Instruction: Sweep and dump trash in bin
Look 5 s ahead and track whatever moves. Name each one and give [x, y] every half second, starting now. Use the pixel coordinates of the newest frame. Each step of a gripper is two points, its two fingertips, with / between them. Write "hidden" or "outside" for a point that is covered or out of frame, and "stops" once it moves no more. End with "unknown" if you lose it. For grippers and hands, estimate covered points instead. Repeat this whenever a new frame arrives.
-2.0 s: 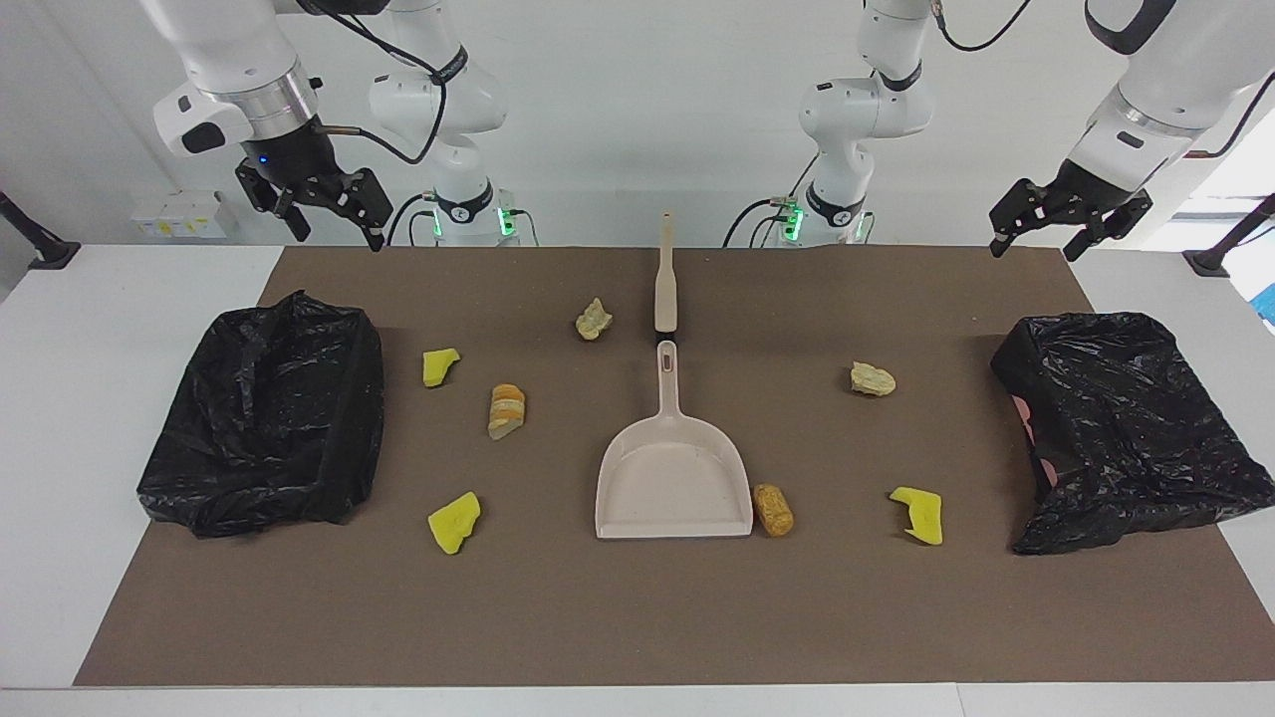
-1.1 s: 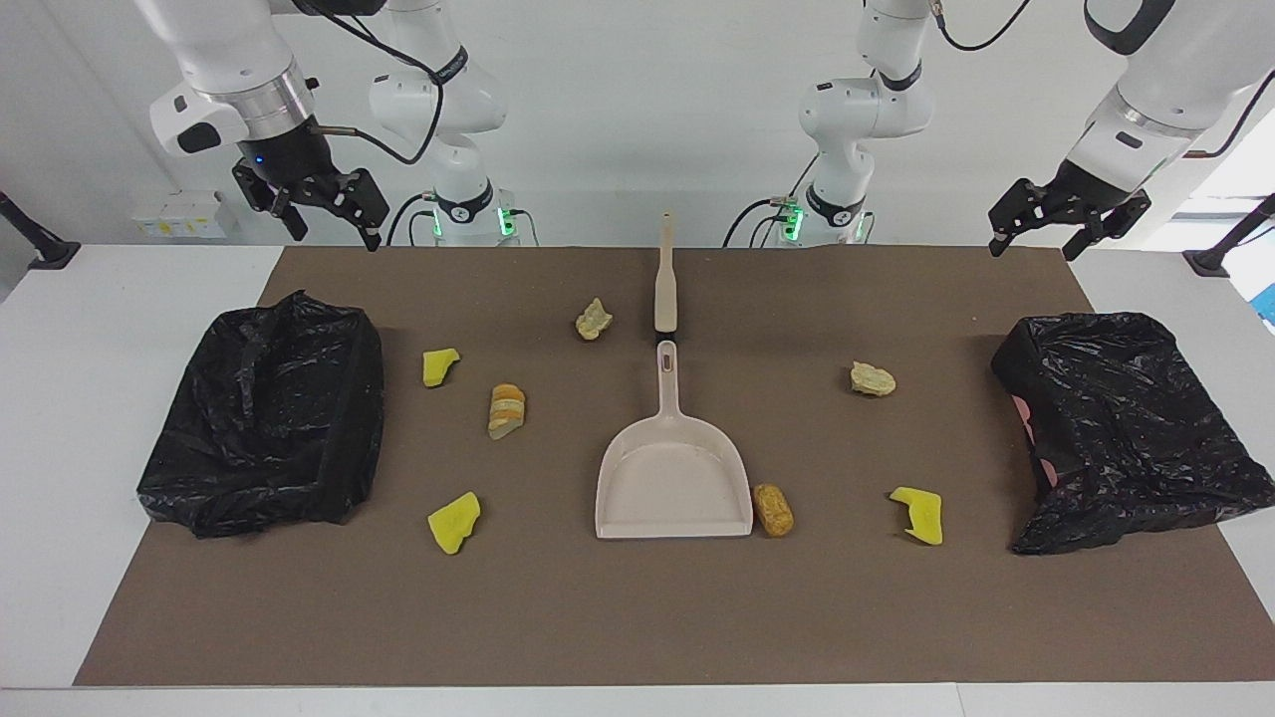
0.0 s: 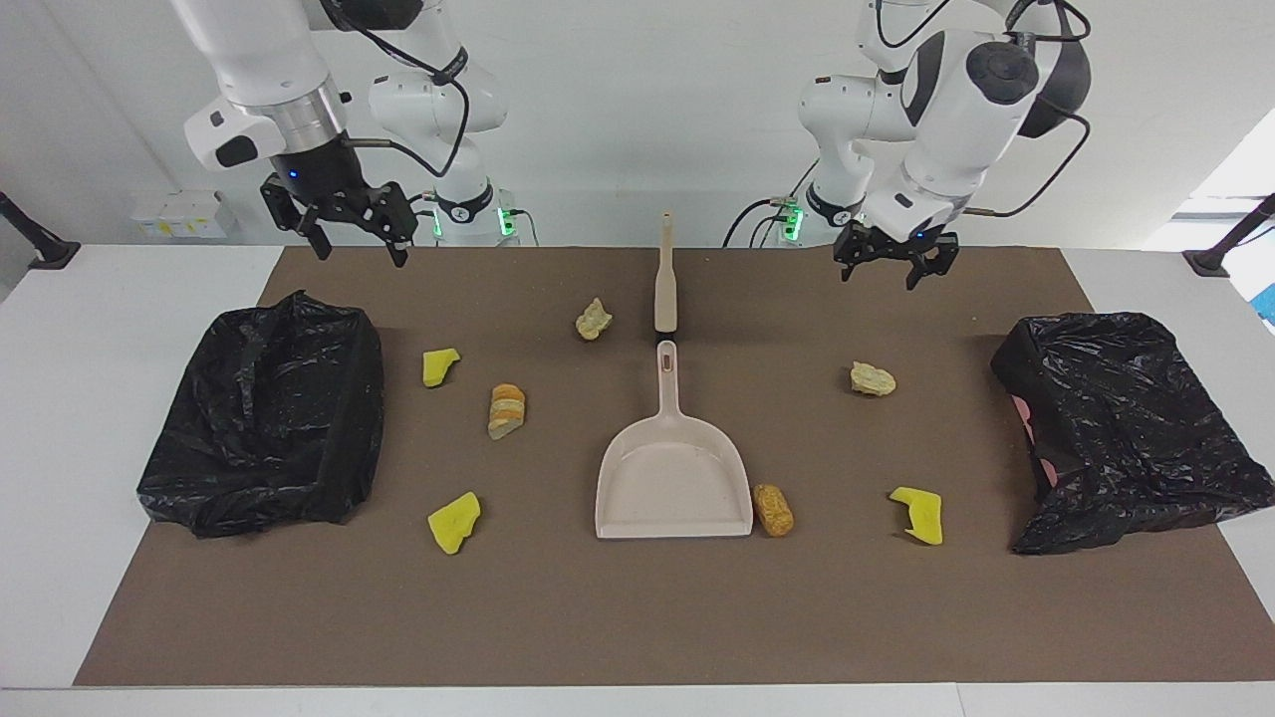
beige dustpan: [671, 468] [671, 468] [671, 468] [671, 468] [671, 468] [671, 468] [669, 468] [655, 484] [631, 501] [629, 483] [624, 479]
beige brush with black bristles: [665, 285] [665, 285] [665, 285] hidden hidden hidden hidden [697, 296] [760, 337] [821, 367] [901, 352]
robot's left gripper: [843, 277]/[902, 284] [754, 268]/[808, 274] [674, 248]/[721, 258] [641, 244]/[685, 254] [640, 243]/[681, 250] [655, 249]/[667, 251] [671, 259]/[684, 259] [699, 264]/[713, 264] [749, 295]/[763, 293] [818, 327]/[832, 322] [860, 310]/[873, 302]
robot's right gripper: [329, 255]/[400, 262] [450, 336]/[516, 343] [571, 369]/[634, 377] [634, 390]/[693, 392] [642, 393]/[697, 393] [651, 386]/[690, 384] [654, 389]/[672, 388] [623, 406]/[641, 404] [565, 427]/[582, 416] [531, 438]/[540, 422] [530, 471]/[533, 453]

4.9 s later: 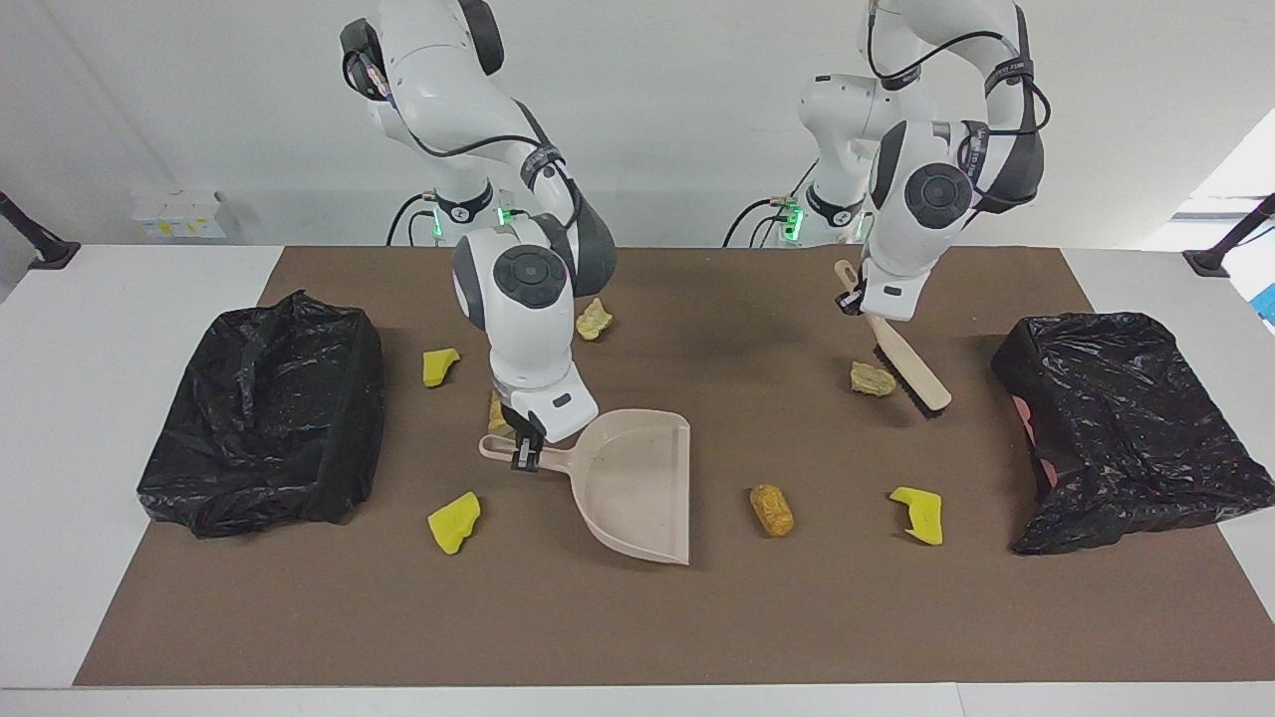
beige brush with black bristles: [901, 353] [904, 351] [831, 373] [786, 394] [723, 399] [696, 408] [756, 426] [853, 442] [916, 454] [928, 469] [865, 470]
small toy croissant: [873, 378] [872, 378] [803, 392] [754, 412] [699, 420] [660, 427] [649, 432] stops
notched yellow sponge piece: [920, 514] [920, 514] [920, 514] [920, 514] [920, 514] [920, 514] [920, 514] [920, 514] [920, 514] [906, 512] [836, 497]
robot's left gripper: [856, 311]/[870, 303] [855, 316]/[867, 309] [787, 331]/[800, 326] [736, 354]/[749, 350] [690, 353]/[703, 350] [650, 353]/[664, 352] [723, 374]/[737, 370] [827, 394]/[841, 388] [923, 409]/[938, 405] [928, 429]/[944, 428] [846, 415]/[862, 417]

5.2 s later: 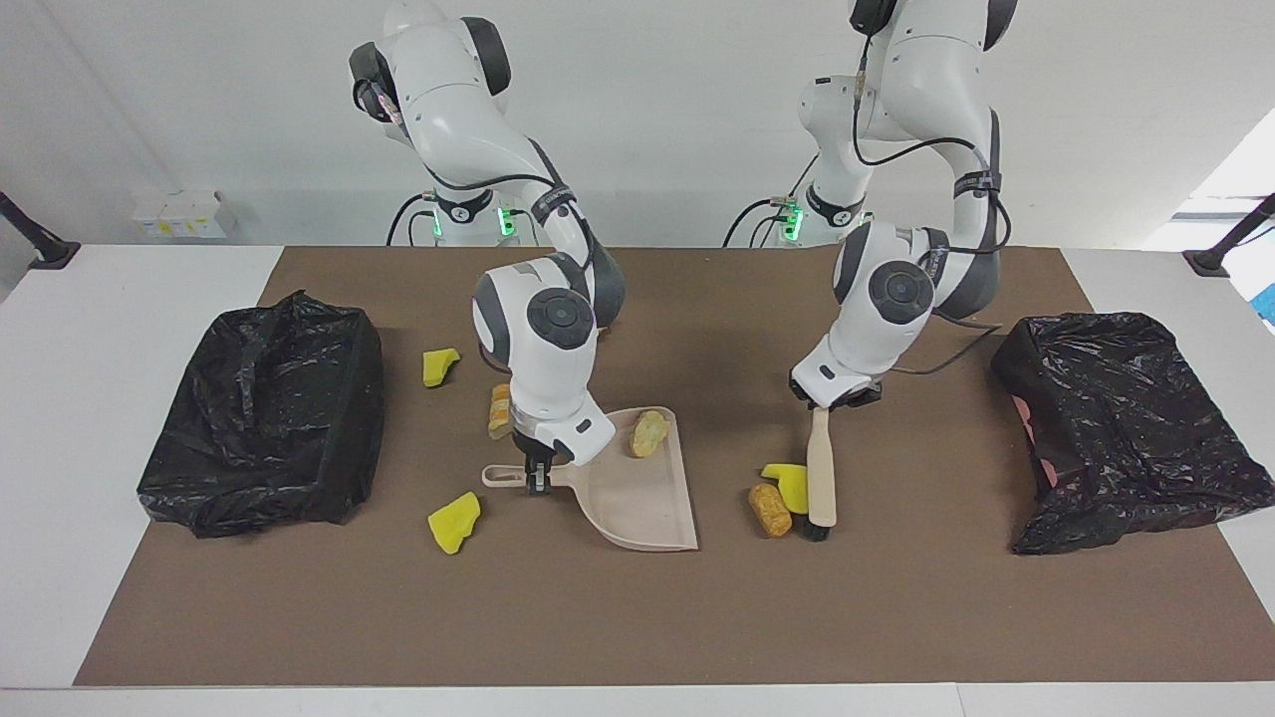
beige dustpan: [628, 478] [628, 478] [627, 478] [626, 478] [624, 479] [601, 479] [522, 463] [418, 413] [327, 371] [268, 361] [227, 370]
beige brush with black bristles: [821, 462] [727, 426] [677, 404] [702, 404] [730, 398] [728, 367] [691, 318] [685, 316] stops
small toy croissant: [649, 432] [649, 432] [645, 432] [645, 432] [644, 433] [625, 433] [558, 417] [462, 368] [371, 326] [311, 318] [278, 335]
brown bread roll: [769, 510] [705, 494] [602, 461] [609, 457] [608, 457] [587, 456] [514, 438] [413, 388] [323, 346] [264, 334] [228, 343]
notched yellow sponge piece: [791, 486] [697, 456] [673, 446] [680, 458] [670, 460] [649, 461] [575, 449] [471, 399] [376, 356] [314, 348] [278, 365]
robot's left gripper: [811, 405]/[826, 407] [702, 374]/[717, 376] [658, 355]/[673, 357] [683, 352]/[698, 351] [711, 348]/[725, 345] [701, 315]/[715, 313] [663, 274]/[676, 272] [666, 277]/[682, 276] [674, 298]/[722, 292] [747, 318]/[799, 312] [862, 326]/[919, 322]
robot's right gripper: [533, 489]/[533, 471] [533, 489]/[533, 472] [533, 490]/[533, 472] [531, 491]/[531, 473] [531, 491]/[531, 473] [513, 494]/[514, 476] [429, 467]/[433, 449] [296, 404]/[303, 385] [174, 355]/[183, 337] [100, 357]/[108, 339] [113, 331]/[122, 314]

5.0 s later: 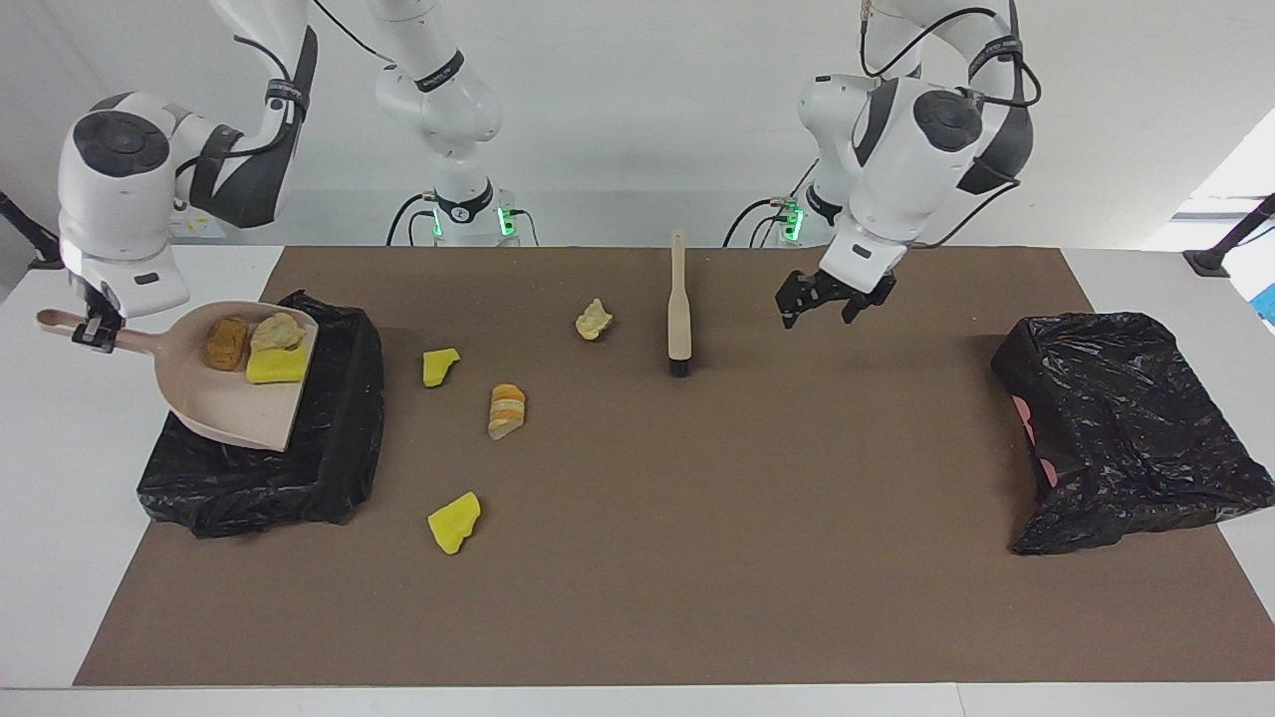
beige dustpan: [227, 370] [225, 364] [172, 337] [212, 355] [262, 379] [443, 468] [515, 498] [571, 505] [659, 514] [694, 515] [701, 516]
small toy croissant: [277, 335] [307, 337] [333, 349] [333, 349] hidden [333, 349] stops
brown bread roll: [227, 343] [271, 347] [279, 353] hidden hidden [279, 353] stops
notched yellow sponge piece: [277, 364] [311, 370] [319, 374] [319, 374] hidden [319, 374] stops
robot's left gripper: [860, 326]/[916, 323] [944, 293]/[1007, 294] [962, 284]/[1026, 285] [962, 283]/[1026, 284] [961, 282]/[1027, 286] [969, 282]/[1037, 286] [967, 282]/[1035, 286] [966, 282]/[1034, 286] [961, 284]/[1029, 288] [950, 286]/[1016, 291] [933, 291]/[998, 297]
robot's right gripper: [112, 331]/[122, 314] [99, 316]/[106, 297] [50, 280]/[60, 261] [110, 318]/[119, 300] [229, 368]/[242, 352] [354, 397]/[372, 385] [457, 403]/[479, 396] [558, 398]/[580, 397] [645, 418]/[665, 417] [683, 420]/[702, 419] [685, 427]/[705, 427]

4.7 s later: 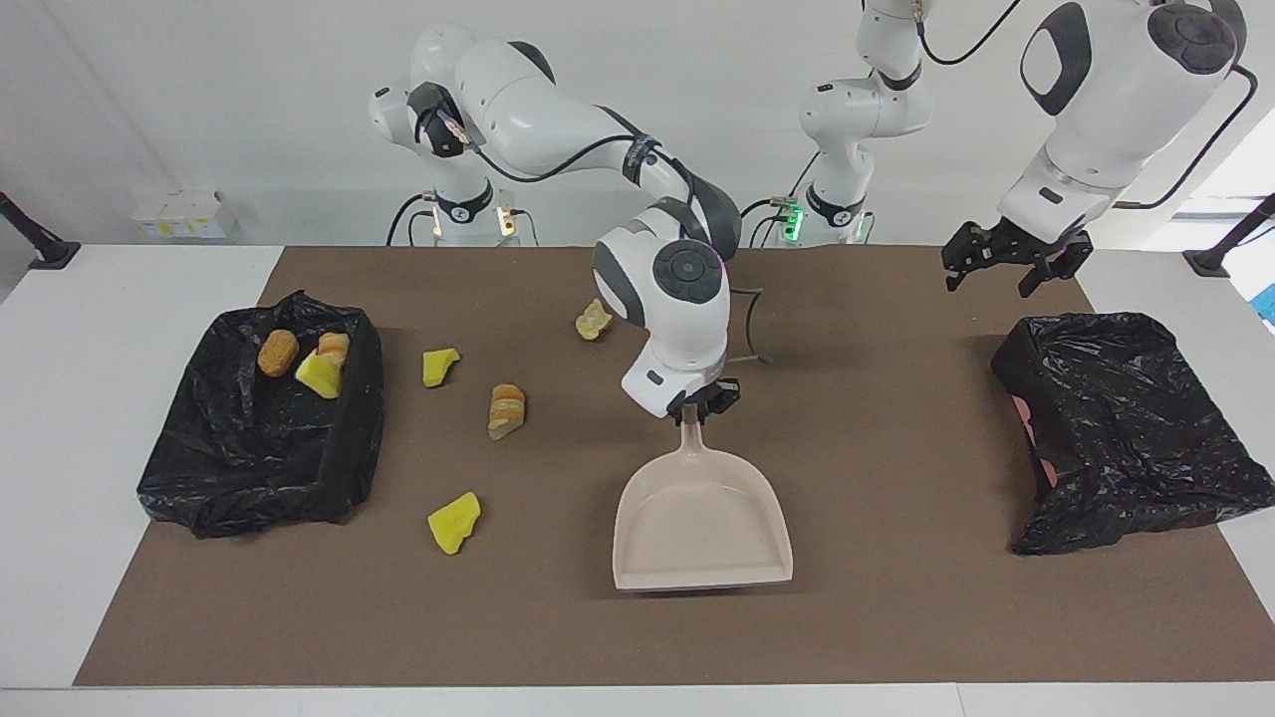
beige dustpan: [699, 514] [703, 517] [703, 519] [703, 520] [703, 520] [703, 520] [703, 520] [703, 520] [733, 532] [753, 531] [760, 504]
beige brush with black bristles: hidden hidden hidden hidden [679, 315] [679, 315] [679, 315] [670, 312] [601, 296] [533, 298] [479, 308]
robot's left gripper: [945, 288]/[1011, 293] [923, 297]/[989, 303] [885, 328]/[952, 339] [830, 373]/[895, 384] [750, 414]/[811, 420] [687, 412]/[744, 417] [672, 426]/[727, 429] [691, 428]/[711, 428] [735, 435]/[755, 439] [811, 441]/[829, 452] [844, 439]/[853, 455]
robot's right gripper: [689, 422]/[707, 422] [678, 428]/[713, 428] [675, 413]/[723, 413] [653, 332]/[712, 335] [660, 266]/[711, 269] [653, 263]/[699, 266] [667, 257]/[697, 259] [674, 259]/[687, 261] [627, 240]/[640, 245] [545, 248]/[556, 256] [492, 258]/[502, 267]

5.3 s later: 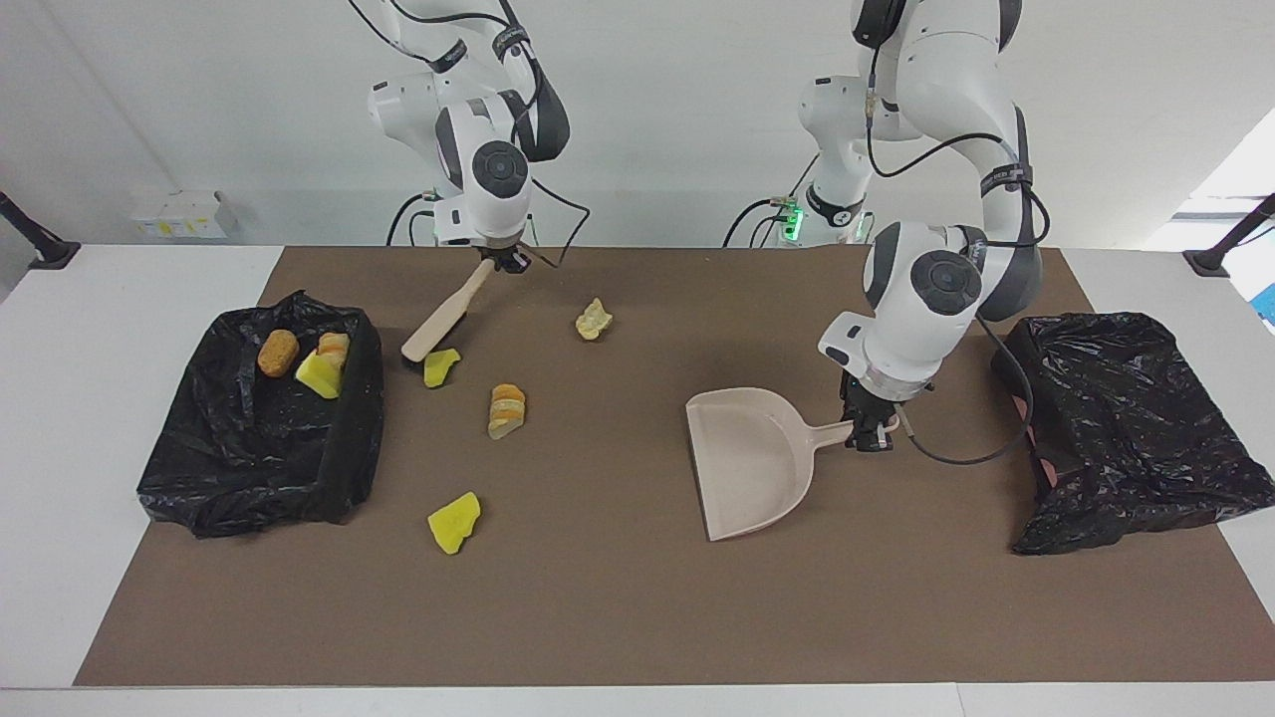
beige dustpan: [755, 456] [729, 434] [676, 418] [668, 419] [659, 420] [656, 420] [670, 428] [685, 426] [669, 426] stops
beige brush with black bristles: [450, 315] [468, 333] [514, 389] [534, 399] [582, 366] [597, 341] [556, 374] [450, 455] [374, 502] [517, 489] [568, 468]
small yellow sponge piece: [440, 366] [468, 381] [535, 421] [558, 432] [610, 419] [640, 414] [656, 420] [671, 420] [655, 422] [648, 416] [667, 390]
striped baguette piece: [506, 410] [506, 410] [567, 442] [586, 452] [597, 462] [594, 462] [598, 468] [598, 468] [598, 468] [596, 465] [616, 422]
yellow sponge wedge: [454, 522] [454, 522] [454, 522] [454, 522] [454, 522] [454, 522] [454, 522] [454, 522] [457, 521] [557, 507] [610, 468]
robot's left gripper: [846, 427]/[852, 444] [793, 403]/[796, 420] [760, 390]/[764, 405] [754, 391]/[758, 406] [740, 392]/[745, 407] [740, 393]/[744, 408] [775, 397]/[779, 412] [760, 388]/[767, 402] [749, 383]/[757, 397] stops
robot's right gripper: [488, 258]/[499, 267] [495, 278]/[508, 281] [523, 324]/[537, 326] [537, 333]/[551, 335] [574, 298]/[588, 298] [579, 268]/[593, 268] [498, 333]/[514, 332] [407, 393]/[424, 392] [373, 423]/[390, 422] [490, 411]/[506, 407] [561, 366]/[575, 361]

